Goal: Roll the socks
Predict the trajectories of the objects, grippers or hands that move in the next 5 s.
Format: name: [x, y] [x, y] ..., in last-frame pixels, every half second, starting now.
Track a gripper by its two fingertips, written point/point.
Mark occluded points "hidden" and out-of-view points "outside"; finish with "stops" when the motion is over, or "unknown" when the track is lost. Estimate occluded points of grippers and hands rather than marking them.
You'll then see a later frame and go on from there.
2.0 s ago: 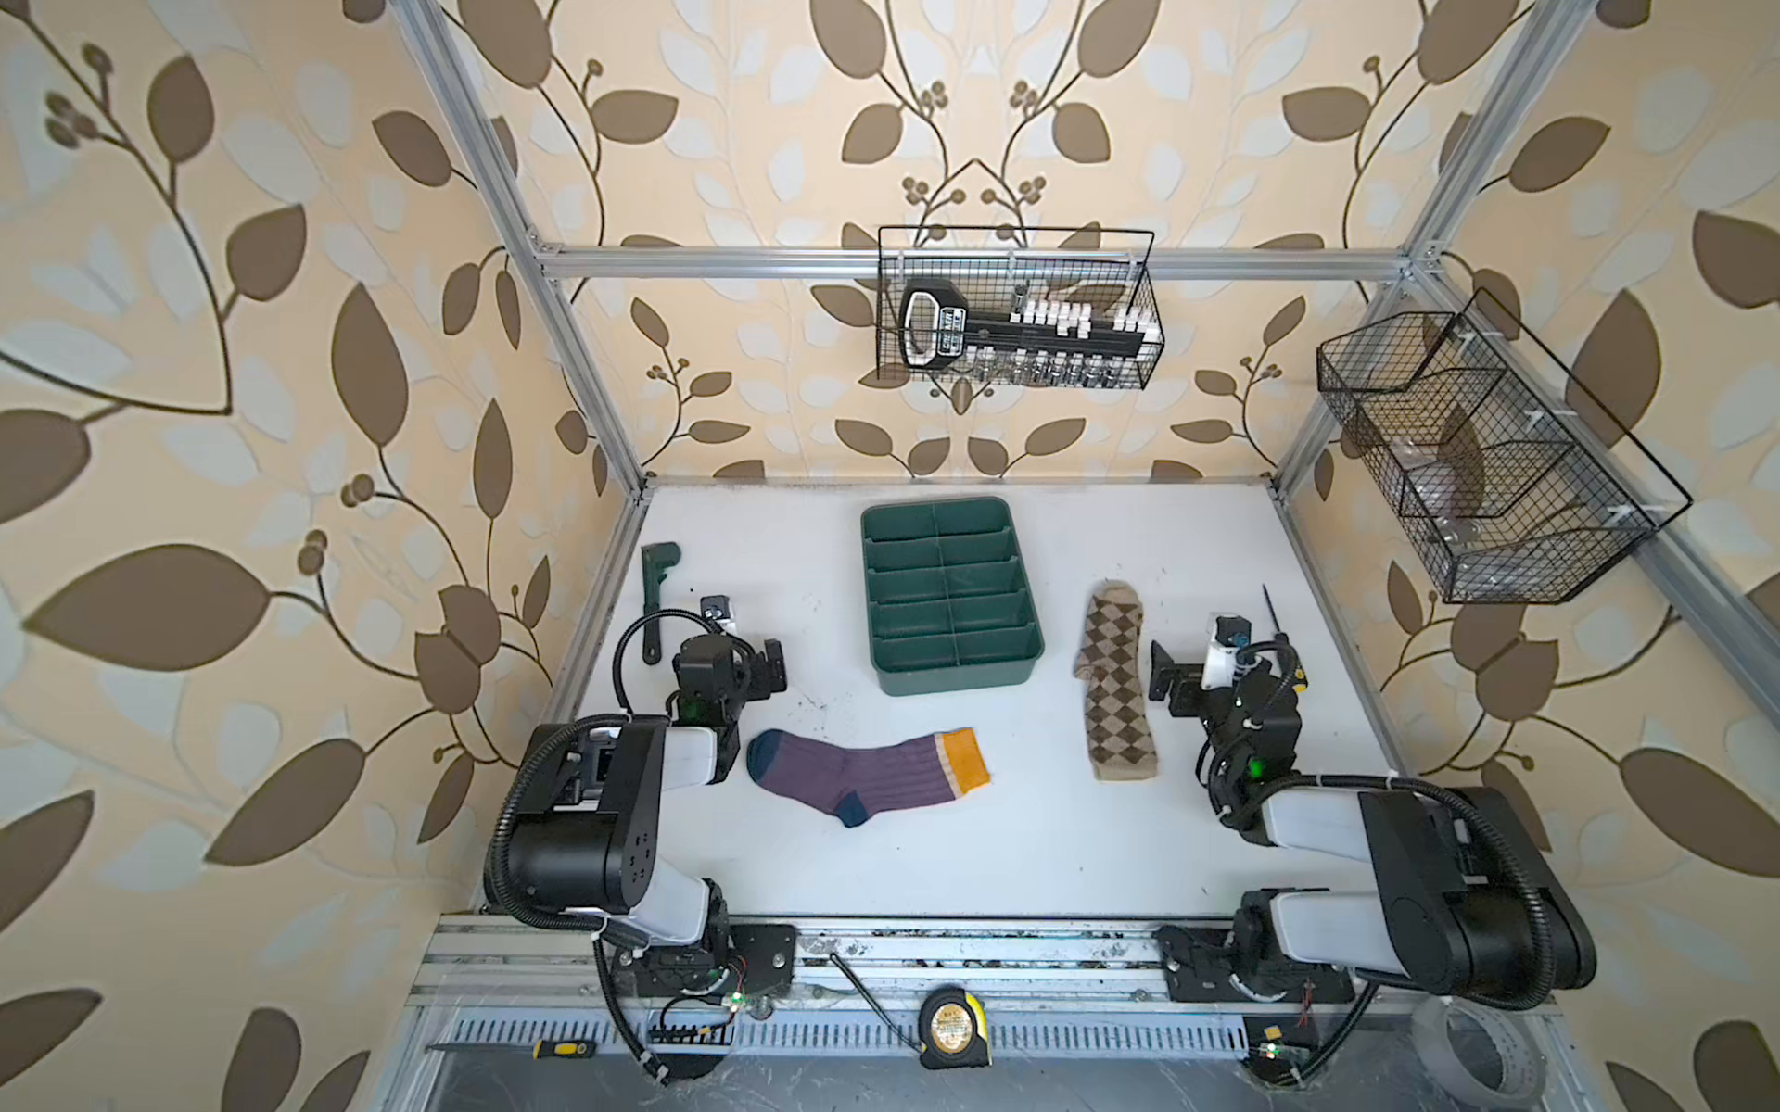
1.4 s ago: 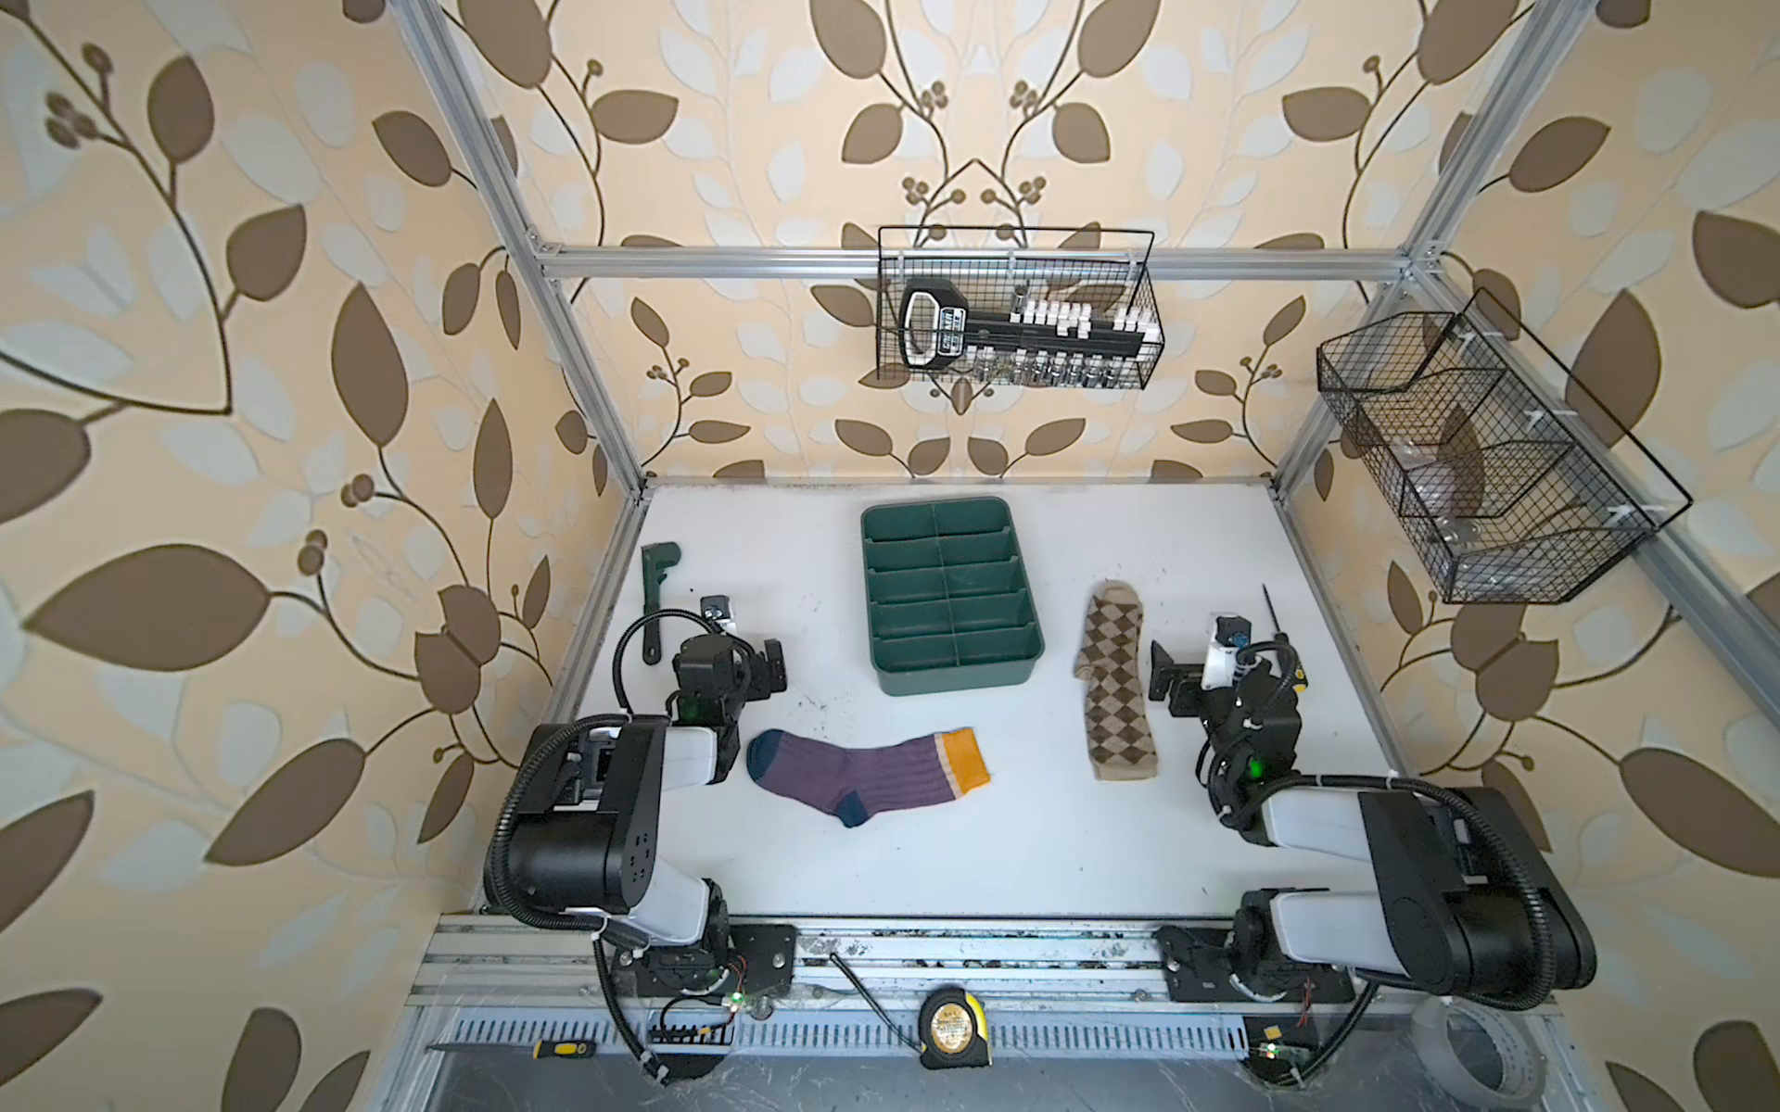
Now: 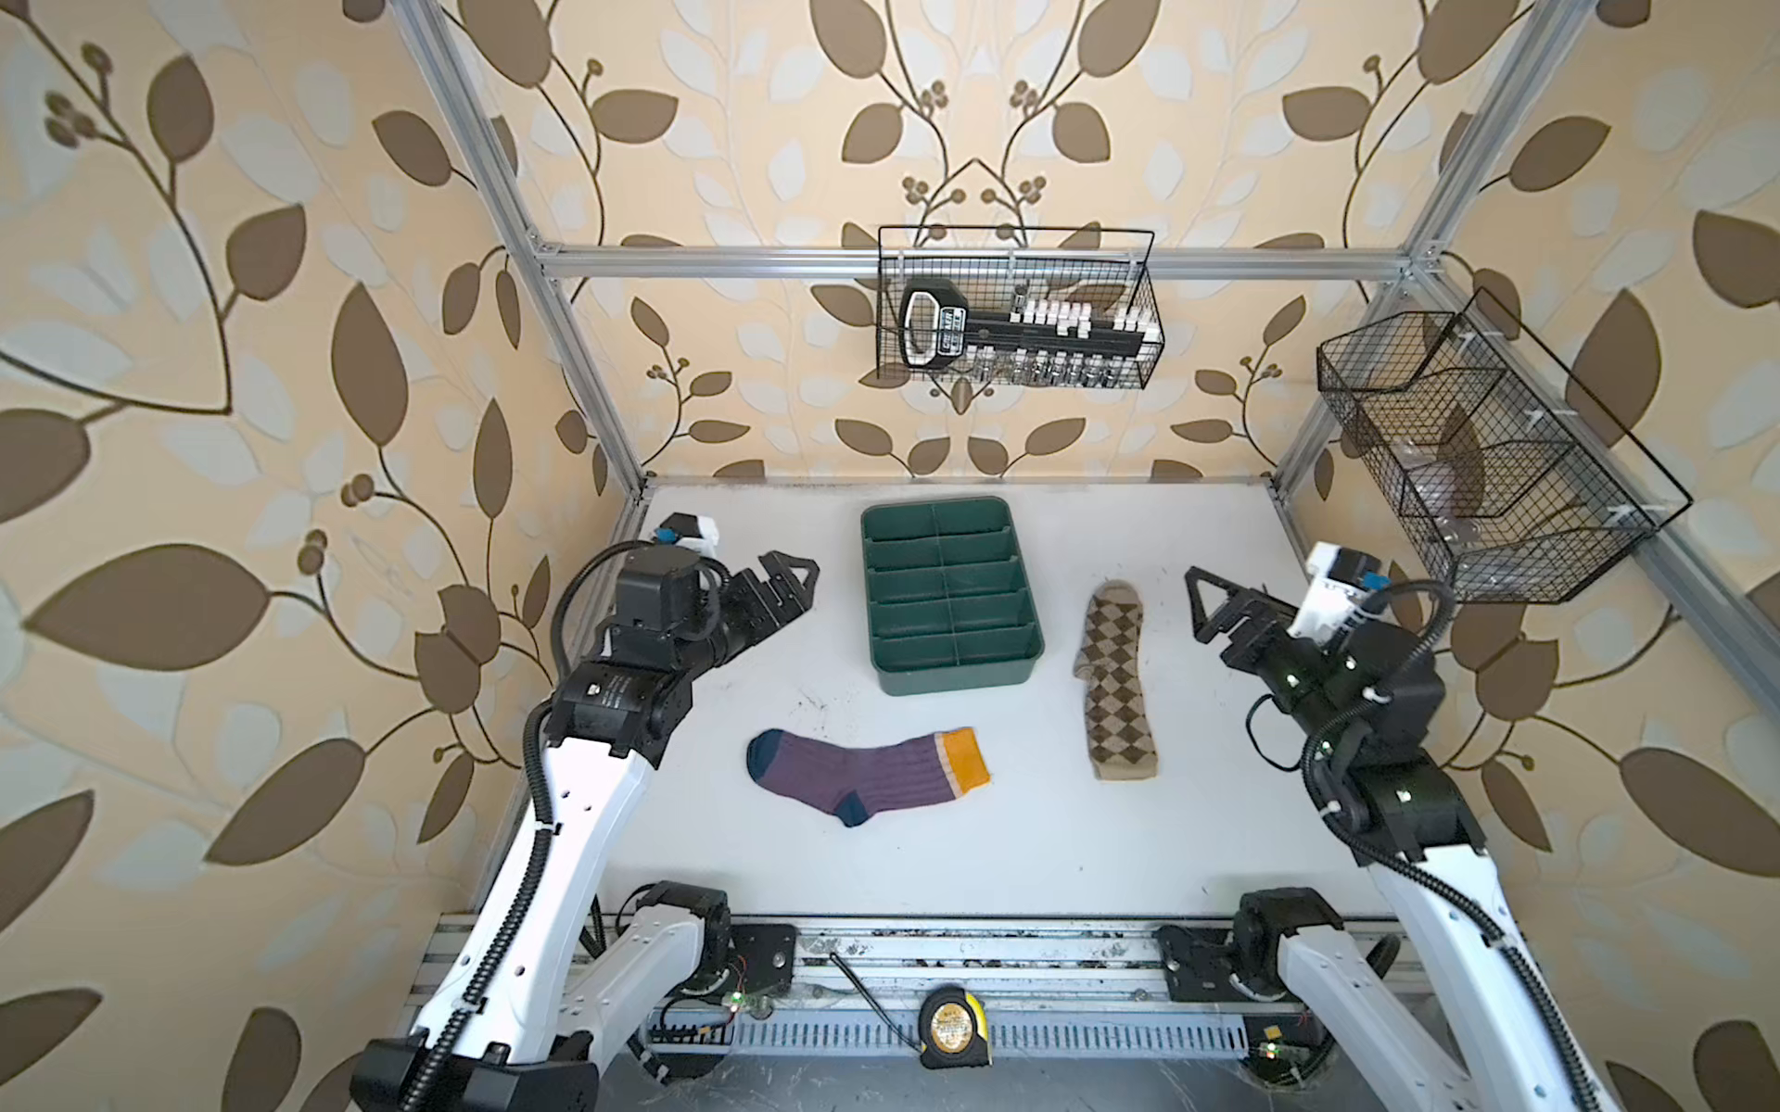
green divided organizer tray: [948, 592] [948, 592] [947, 593] [944, 594] [899, 601] [849, 617] stops
brown argyle sock: [1115, 681] [1115, 681] [1115, 681] [1115, 681] [1115, 681] [1115, 681] [1115, 681] [1112, 680] [1090, 682] [1059, 687] [1051, 688]
left gripper: [818, 564]/[773, 553] [834, 627]/[817, 595] [833, 653]/[819, 619] [830, 659]/[816, 624] [829, 662]/[817, 628] [831, 655]/[813, 622] [849, 664]/[832, 629] [855, 667]/[840, 631] [860, 671]/[847, 634] [897, 703]/[895, 662] [938, 752]/[954, 699]
right gripper: [1190, 570]/[1243, 592] [1047, 584]/[1053, 614] [1012, 579]/[1015, 609] [1010, 586]/[1015, 615] [968, 600]/[973, 628] [954, 594]/[955, 622] [1105, 634]/[1103, 660] [1127, 637]/[1124, 664] [1091, 630]/[1089, 659] [1076, 649]/[1074, 678] [1091, 701]/[1087, 729]

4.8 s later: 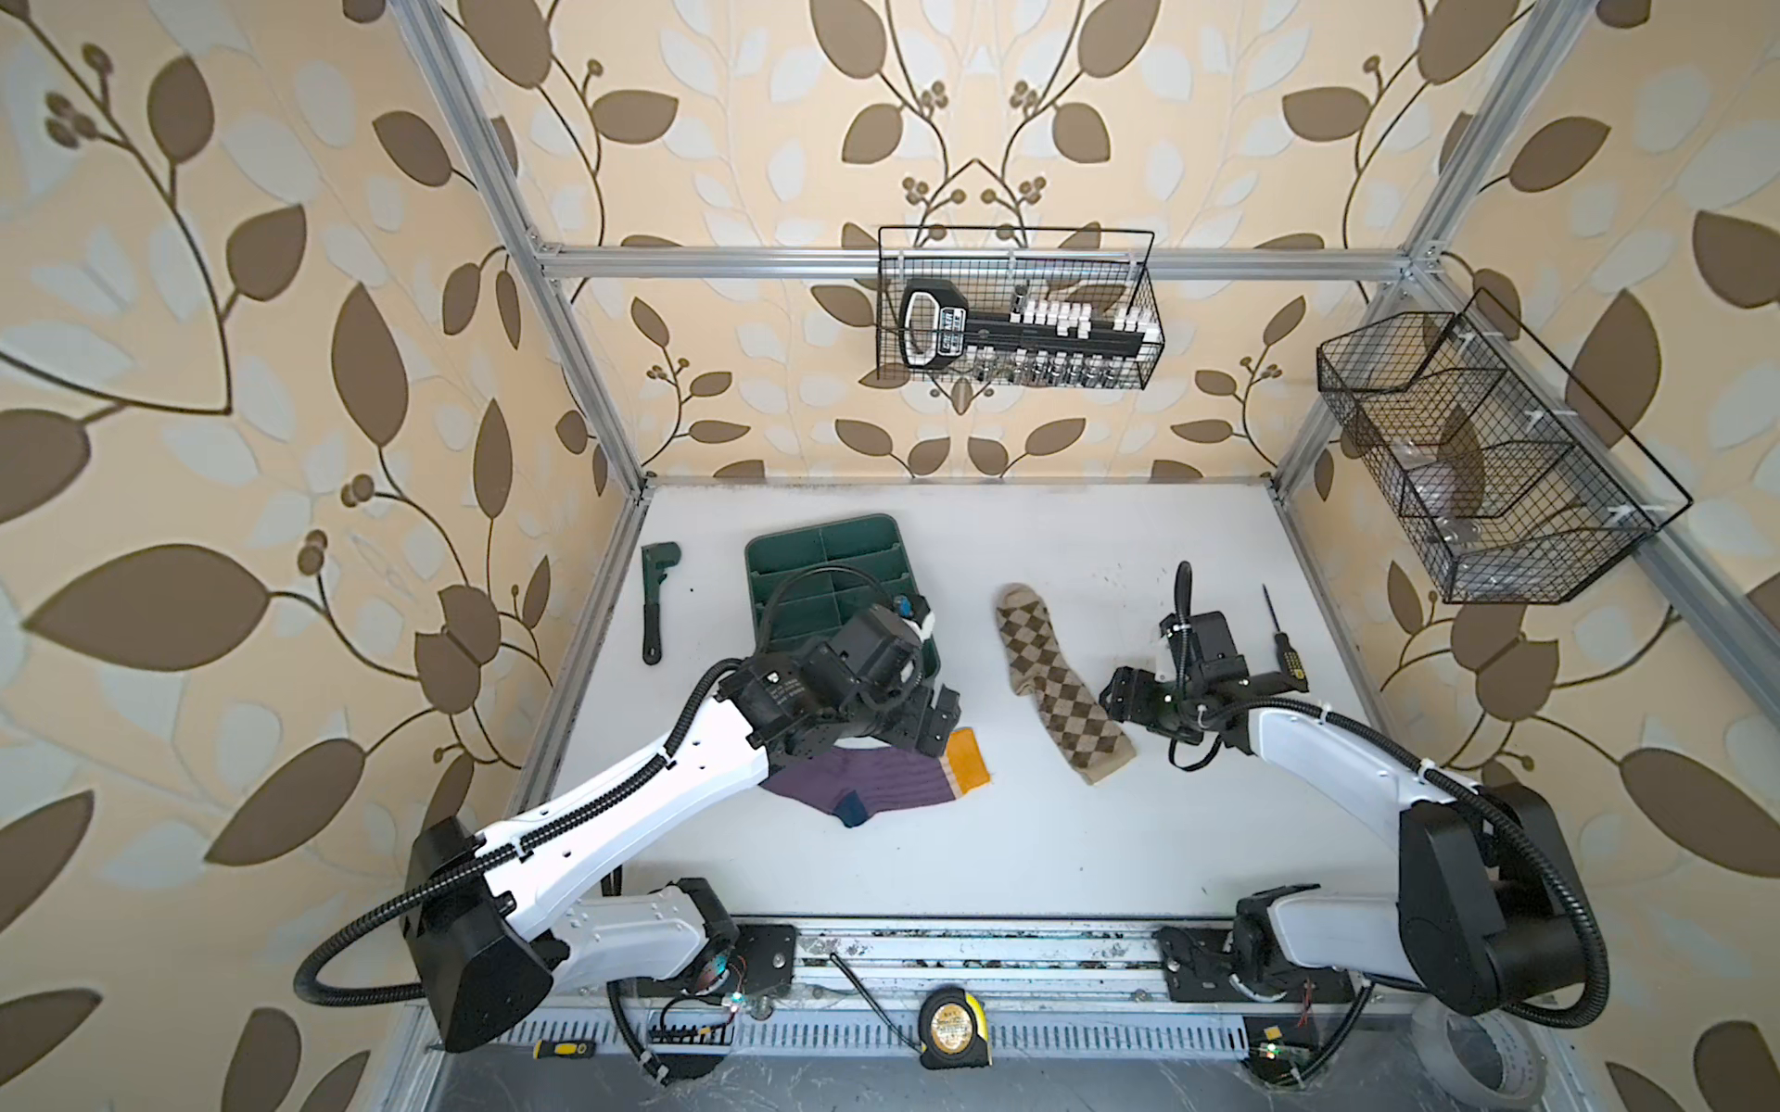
left gripper: [946, 745]/[957, 695] [926, 763]/[951, 705] [958, 770]/[957, 736] [1023, 776]/[982, 778] [1054, 759]/[1010, 762] [1060, 745]/[1015, 748] [1048, 758]/[1007, 764] [1036, 771]/[999, 780] stops
right gripper: [1110, 681]/[1104, 706] [1062, 731]/[1062, 764] [1100, 715]/[1112, 751] [1176, 664]/[1201, 703] [1174, 667]/[1201, 709] [1185, 667]/[1210, 714] [1184, 688]/[1190, 739] [1183, 709]/[1170, 763] [1115, 761]/[1116, 803] [1051, 768]/[1058, 801] [1032, 752]/[1036, 785]

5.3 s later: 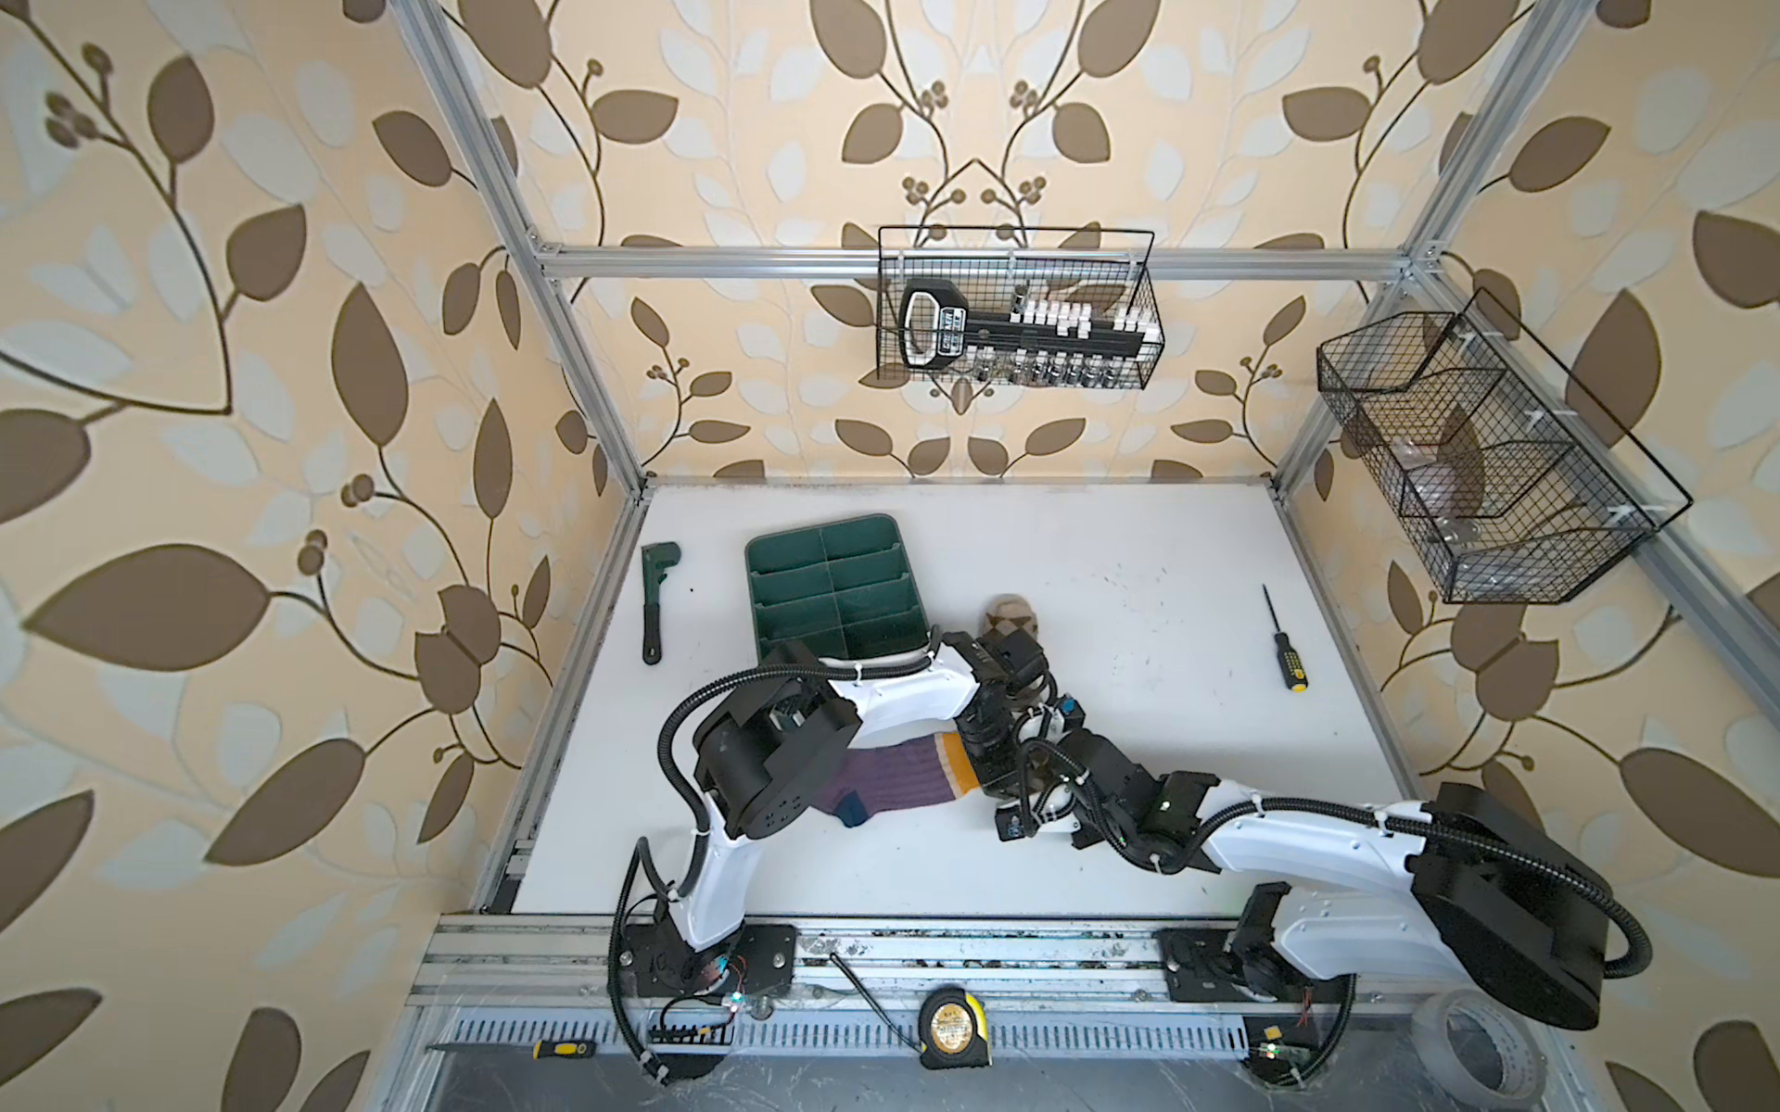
left gripper: [1026, 773]/[993, 784] [968, 720]/[934, 742] [917, 796]/[882, 807] [999, 797]/[956, 802] [1021, 783]/[978, 785] [1032, 770]/[990, 770] [1023, 801]/[981, 806] [1042, 800]/[1003, 806] [1040, 798]/[1007, 806] stops
right gripper: [1026, 751]/[1032, 784] [1026, 762]/[1037, 795] [1014, 744]/[1026, 779] [1017, 724]/[1033, 765] [1020, 716]/[1037, 758] [1026, 712]/[1043, 753] [1133, 659]/[1165, 703] [1135, 666]/[1157, 718] [1063, 786]/[1082, 817] [1036, 784]/[1051, 816] [1020, 785]/[1036, 816]

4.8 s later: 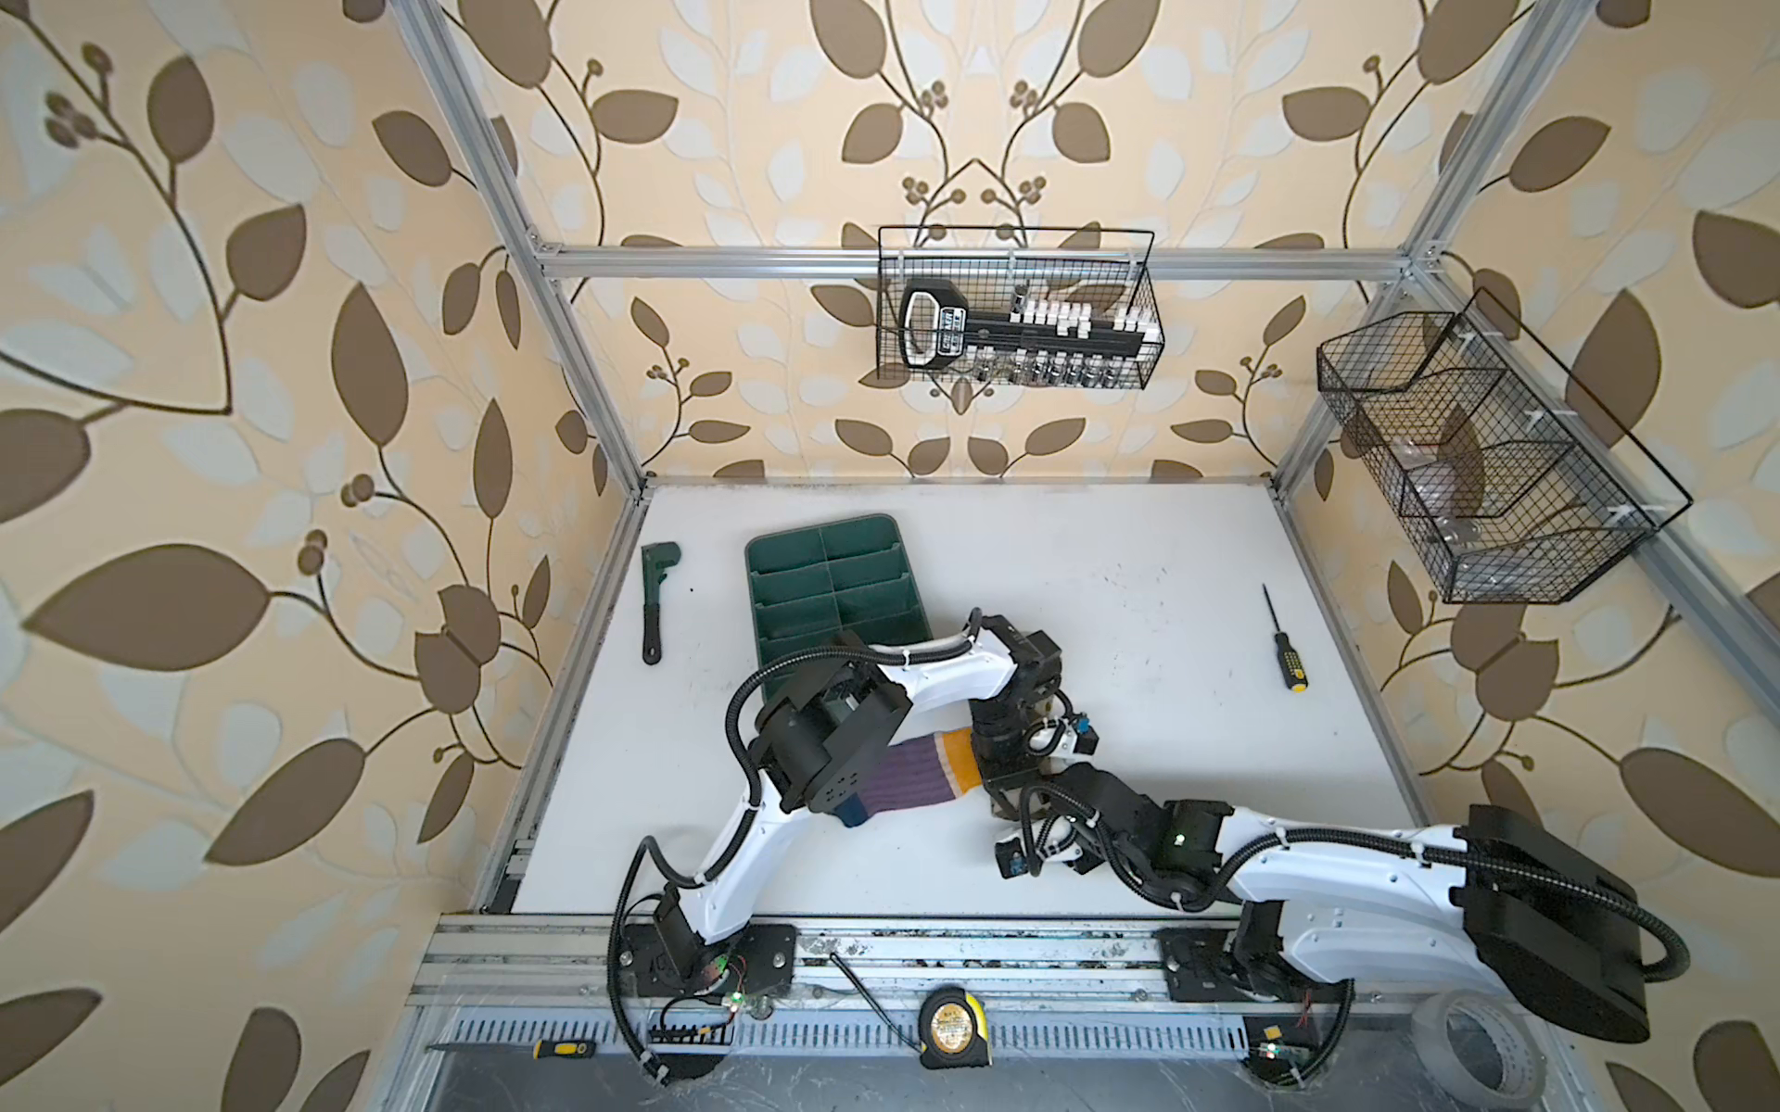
left gripper: [1029, 792]/[996, 801] [1026, 795]/[993, 803] [987, 720]/[948, 737] [1002, 759]/[960, 770] [1017, 797]/[972, 803] [1015, 814]/[967, 816] [1004, 802]/[956, 805] [1008, 795]/[961, 798] [1020, 774]/[974, 777] [1032, 778]/[990, 784] [1039, 798]/[1000, 806]
right gripper: [1021, 784]/[1037, 815] [1018, 787]/[1035, 817] [1021, 784]/[1037, 817] [1013, 773]/[1030, 808] [1006, 763]/[1022, 798] [1000, 747]/[1017, 785] [1000, 731]/[1017, 770] [1003, 721]/[1020, 760] [1031, 721]/[1054, 759] [1094, 686]/[1126, 737] [1165, 653]/[1168, 709]

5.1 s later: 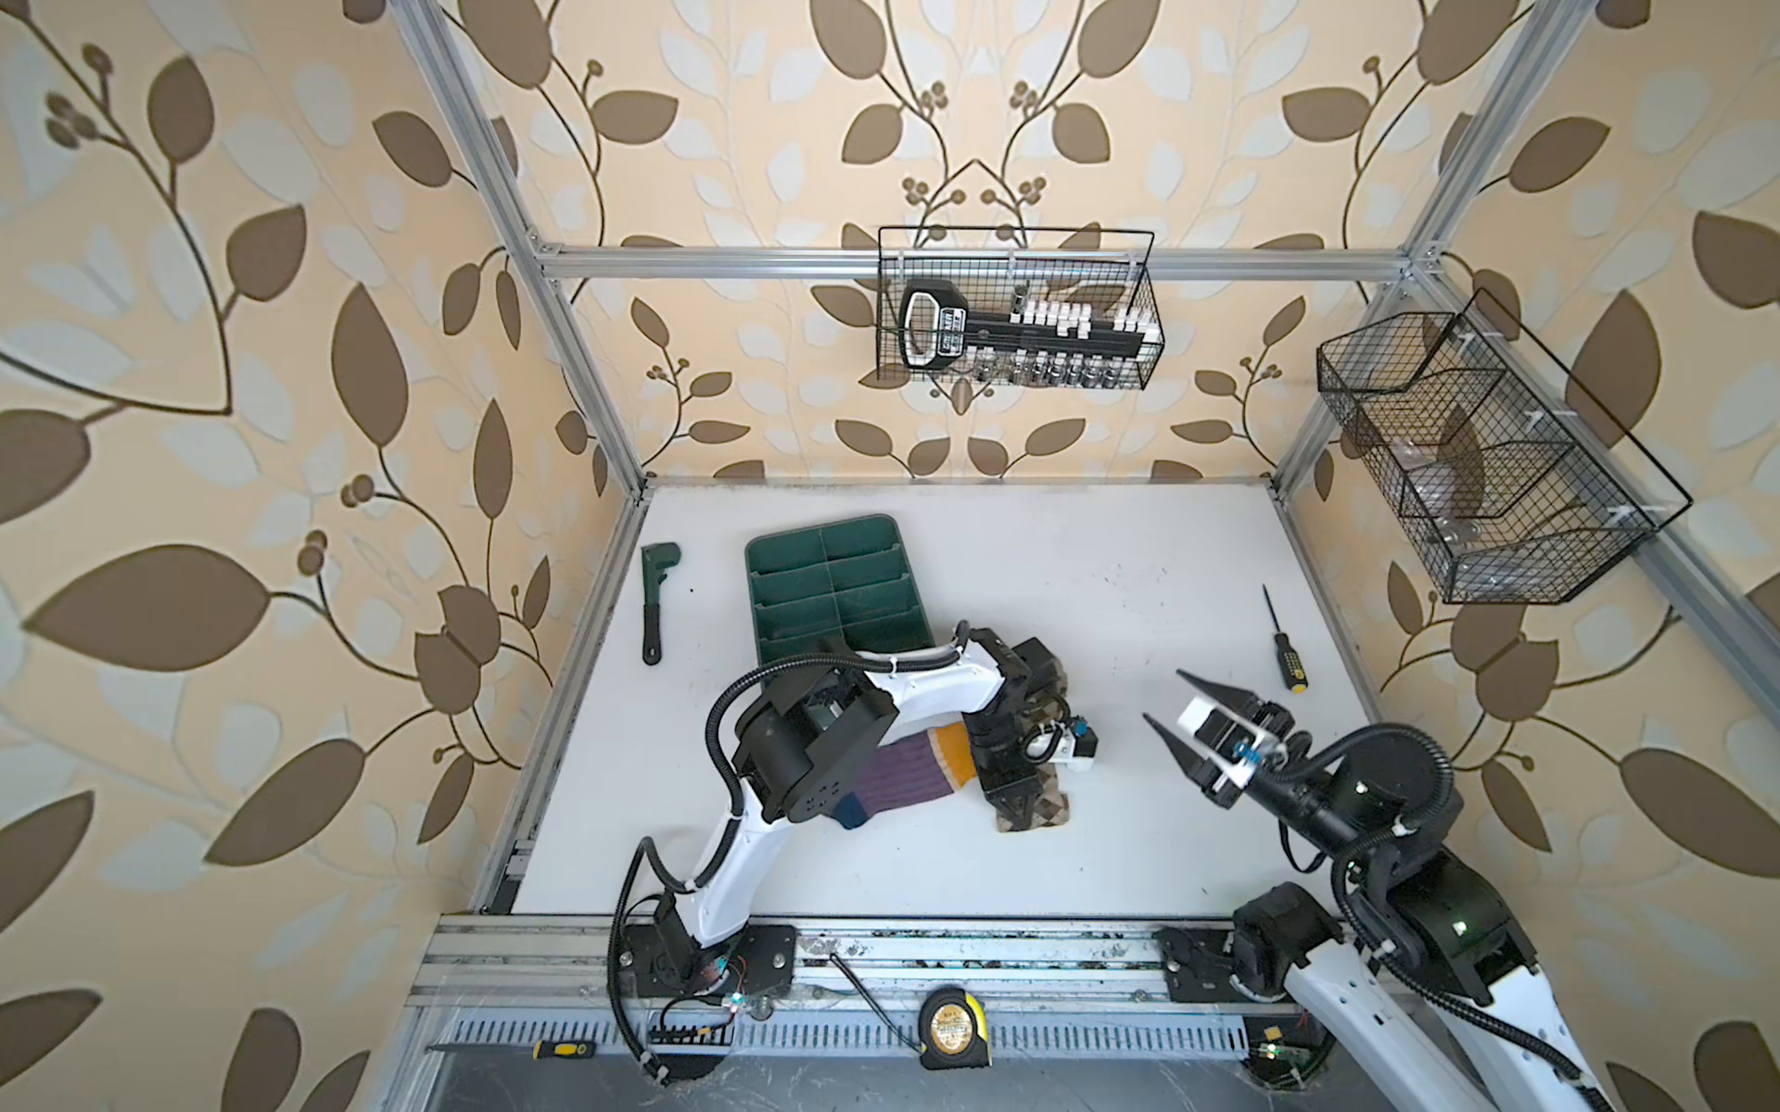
left gripper: [1037, 795]/[998, 803] [1032, 790]/[993, 801] [1032, 790]/[993, 801] [1026, 784]/[990, 795] [912, 770]/[873, 787] [981, 811]/[936, 809] [1023, 803]/[978, 806] [1035, 786]/[990, 789] [1036, 763]/[992, 763] [1029, 753]/[987, 754] [1037, 767]/[1001, 775]
right gripper: [1176, 670]/[1143, 714] [1065, 817]/[1085, 848] [1026, 806]/[1043, 837] [1015, 798]/[1032, 828] [1007, 773]/[1023, 806] [1008, 745]/[1025, 782] [1014, 731]/[1030, 770] [1024, 719]/[1040, 758] [1063, 731]/[1080, 770] [1104, 755]/[1118, 798] [1090, 752]/[1096, 804]

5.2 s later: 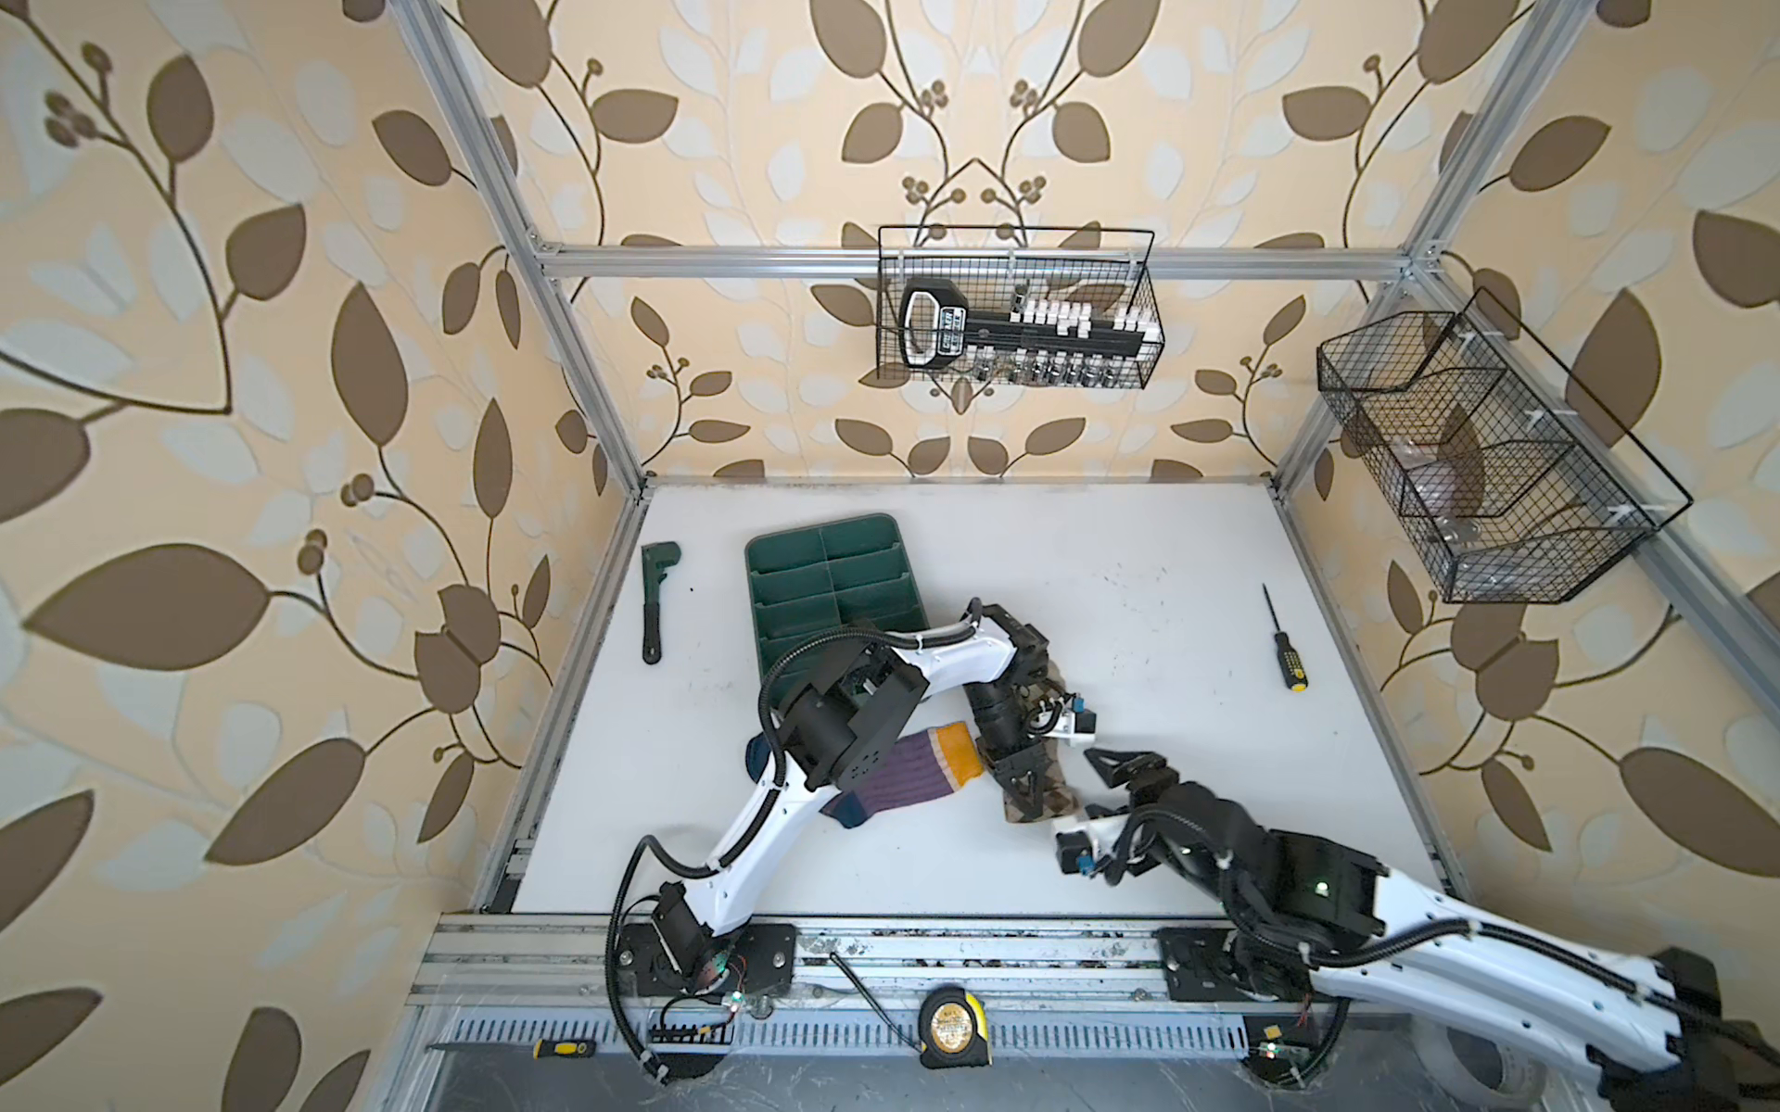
left gripper: [1040, 773]/[1007, 784] [1038, 773]/[1005, 784] [1018, 742]/[981, 756] [989, 727]/[947, 740] [979, 806]/[937, 803] [1015, 809]/[971, 812] [1018, 792]/[973, 795] [1017, 779]/[975, 785] [1036, 778]/[997, 790] [1029, 756]/[993, 767] [1029, 756]/[993, 767]
right gripper: [1085, 751]/[1087, 806] [1040, 784]/[1051, 815] [1031, 787]/[1045, 819] [1032, 776]/[1047, 811] [1004, 734]/[1021, 773] [1001, 720]/[1018, 759] [1012, 714]/[1029, 753] [1117, 684]/[1135, 734] [1199, 642]/[1205, 704] [1088, 747]/[1085, 789] [1032, 764]/[1040, 798]

